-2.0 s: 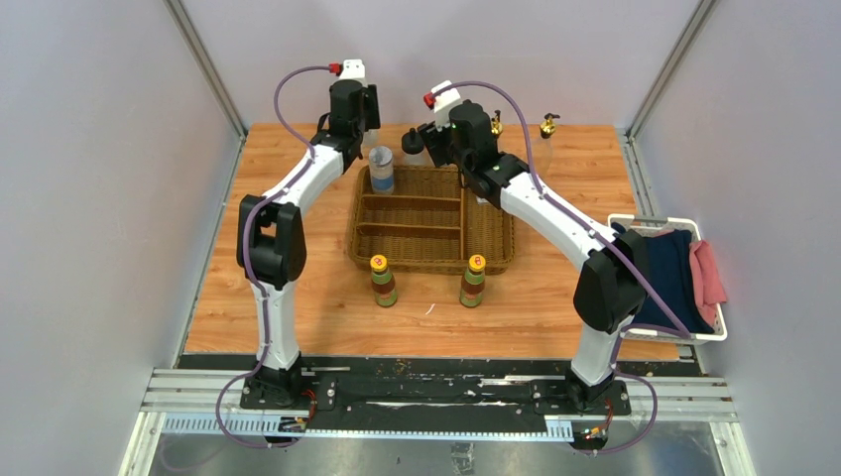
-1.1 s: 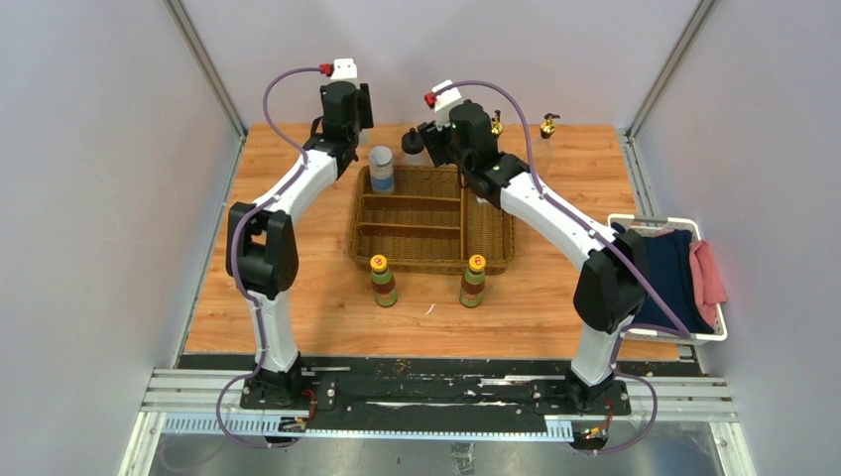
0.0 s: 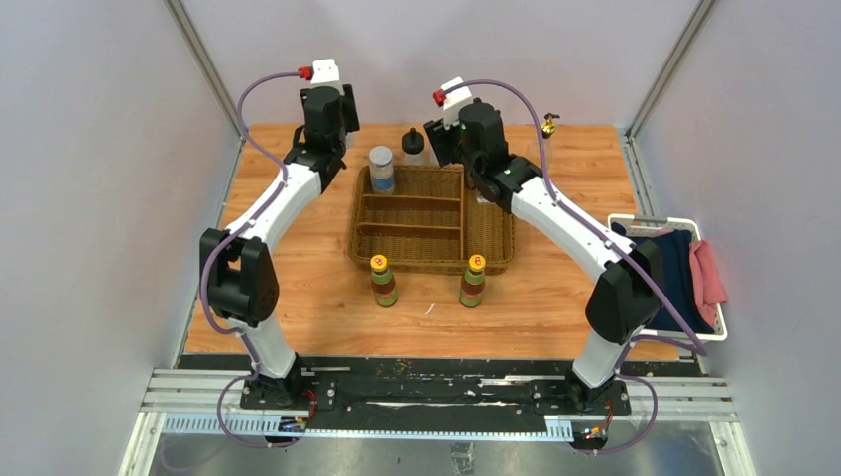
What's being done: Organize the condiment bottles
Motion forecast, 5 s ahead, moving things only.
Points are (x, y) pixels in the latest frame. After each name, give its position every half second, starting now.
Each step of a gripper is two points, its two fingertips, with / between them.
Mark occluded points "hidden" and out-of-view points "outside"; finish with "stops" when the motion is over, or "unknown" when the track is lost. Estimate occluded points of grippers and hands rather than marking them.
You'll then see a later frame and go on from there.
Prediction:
black-capped shaker bottle: (346, 133) (349, 152) (357, 177) (366, 195) (375, 207) stops
robot's left gripper: (324, 110)/(347, 107) (322, 124)/(345, 121) (334, 150)/(359, 147) (346, 173)/(370, 171) (357, 187)/(379, 186) (361, 185)/(383, 184) (362, 183)/(384, 182) (361, 182)/(384, 180) (361, 184)/(383, 182) (364, 194)/(385, 192) (364, 197)/(392, 194)
robot's right gripper: (440, 140)/(466, 126) (443, 147)/(471, 134) (452, 162)/(480, 150) (456, 173)/(484, 161) (456, 176)/(484, 164) (453, 177)/(481, 165) (452, 178)/(479, 166) (449, 179)/(476, 167) (448, 179)/(474, 166) (445, 185)/(470, 172) (432, 166)/(459, 152)

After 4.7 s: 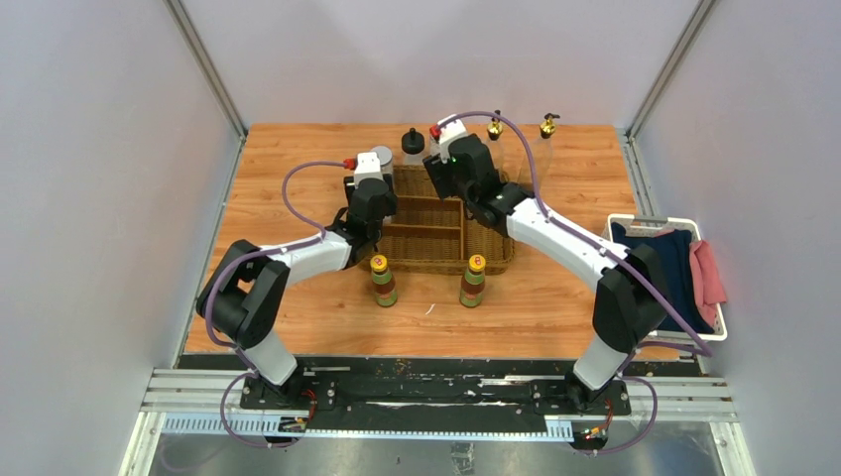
robot's left gripper: (366, 194)/(386, 192) (363, 197)/(394, 194) (346, 178)/(379, 172) (343, 144)/(378, 136) (347, 149)/(383, 142) (351, 152)/(386, 146) stops
robot's right gripper: (440, 176)/(466, 163) (428, 172)/(455, 157) (402, 146)/(432, 128) (396, 134)/(424, 120) (398, 139)/(424, 129) (415, 134)/(442, 126) (423, 129)/(451, 122) (427, 133)/(455, 126) (429, 138)/(455, 132) stops

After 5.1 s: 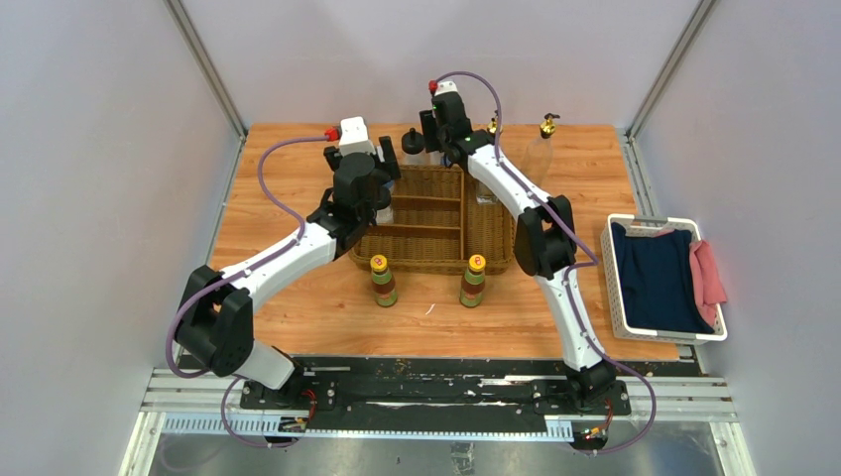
silver-lidded jar with blue label: (442, 146) (442, 146) (445, 143) (446, 143) (443, 153) (441, 171) (440, 169) (442, 174) stops
robot's right gripper: (433, 140)/(453, 135) (435, 141)/(455, 136) (438, 136)/(458, 130) (438, 120)/(460, 113) (434, 139)/(455, 130) (432, 153)/(454, 145) (429, 151)/(451, 144) (432, 161)/(453, 154) (436, 166)/(457, 160) (431, 162)/(460, 153) (427, 134)/(458, 124)

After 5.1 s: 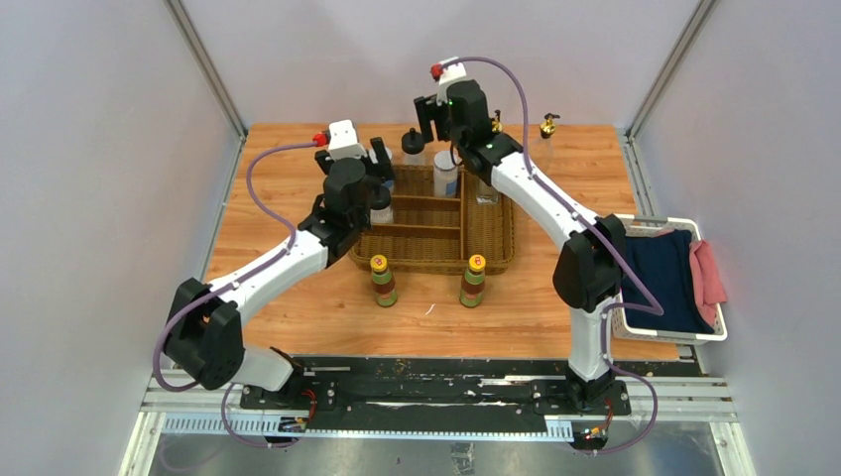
black-capped shaker bottle: (413, 147) (413, 147) (413, 147) (413, 147) (413, 147) (413, 147) (413, 147) (413, 147) (413, 147) (414, 140) (412, 126)
robot's right gripper: (426, 120)/(457, 109) (402, 107)/(432, 95) (395, 135)/(423, 122) (397, 144)/(424, 131) (403, 144)/(431, 134) (400, 146)/(426, 136) (401, 149)/(425, 140) (405, 147)/(424, 140) (405, 147)/(424, 140) (404, 137)/(423, 129) (403, 115)/(423, 106)

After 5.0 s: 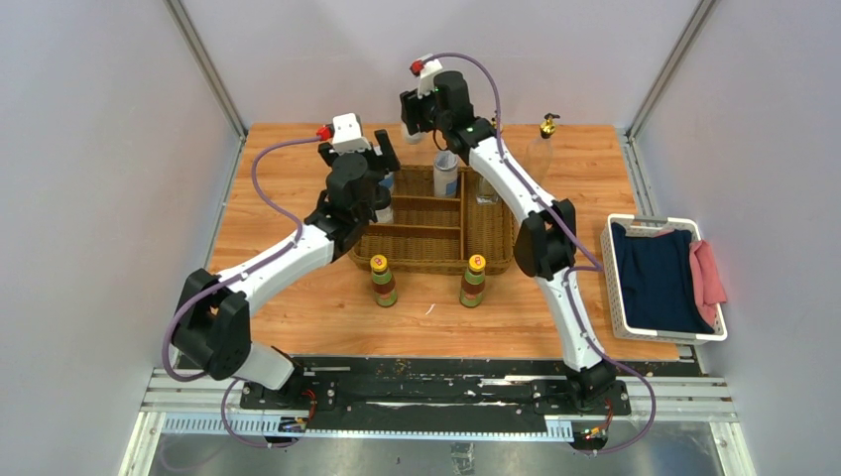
black-capped shaker bottle: (413, 126) (409, 129) (428, 170) (440, 197) (444, 202) stops
robot's left gripper: (352, 146)/(387, 138) (341, 140)/(377, 132) (336, 149)/(372, 141) (339, 153)/(374, 146) (342, 156)/(376, 149) (346, 160)/(380, 154) (348, 161)/(382, 155) (348, 164)/(382, 157) (344, 166)/(380, 158) (338, 169)/(376, 161) (334, 208)/(371, 207)
robot's right gripper: (403, 117)/(423, 107) (397, 118)/(419, 104) (416, 162)/(439, 146) (429, 187)/(452, 174) (435, 187)/(458, 178) (436, 192)/(458, 184) (433, 200)/(454, 192) (432, 204)/(453, 197) (429, 202)/(453, 191) (424, 185)/(451, 171) (438, 197)/(468, 180)

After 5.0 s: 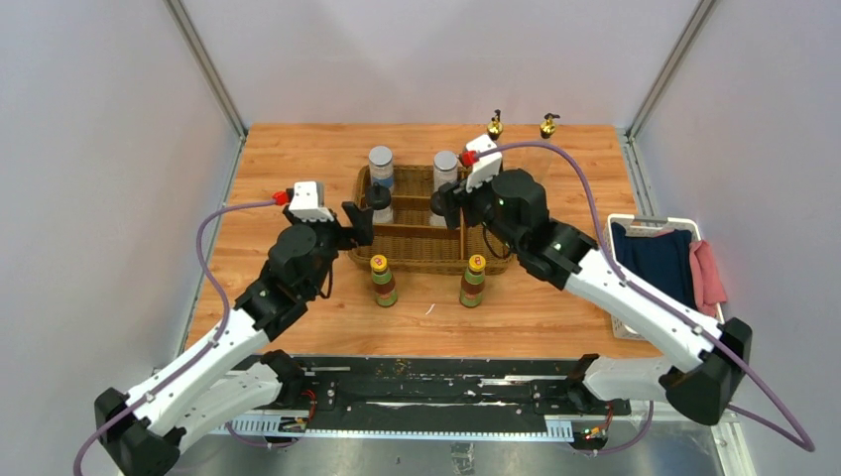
yellow-capped sauce bottle: (382, 281) (382, 281) (382, 281) (382, 281) (382, 280) (381, 284) (380, 274) (380, 256) (381, 247) hidden hidden
robot's left gripper: (334, 209)/(371, 208) (348, 248)/(381, 255) (359, 267)/(390, 278) (363, 262)/(392, 272) (378, 260)/(390, 264) (377, 263)/(389, 269) (374, 249)/(387, 254) (374, 232)/(388, 238) (375, 221)/(389, 227) (373, 212)/(387, 216) (377, 206)/(391, 210)
robot's right gripper: (439, 198)/(468, 181) (459, 241)/(489, 222) (470, 257)/(501, 239) (471, 260)/(500, 242) (470, 263)/(499, 244) (471, 265)/(499, 247) (473, 271)/(503, 252) (471, 284)/(501, 264) (466, 285)/(495, 265) (460, 279)/(489, 260) (457, 273)/(484, 256)

